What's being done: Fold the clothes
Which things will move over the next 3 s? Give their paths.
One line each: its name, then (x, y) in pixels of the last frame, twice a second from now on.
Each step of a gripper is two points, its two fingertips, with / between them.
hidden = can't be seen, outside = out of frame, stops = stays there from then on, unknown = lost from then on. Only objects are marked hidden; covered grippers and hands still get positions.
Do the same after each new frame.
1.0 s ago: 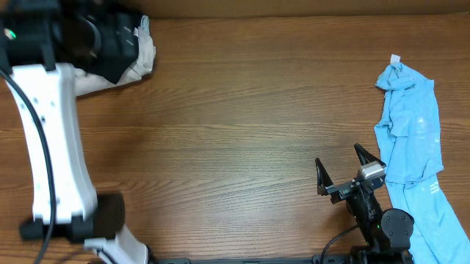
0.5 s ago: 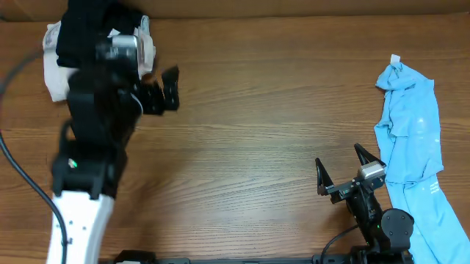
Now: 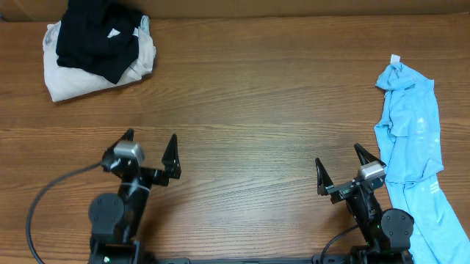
robot's left gripper: (133, 131)/(173, 135) (130, 151)/(168, 153) stops

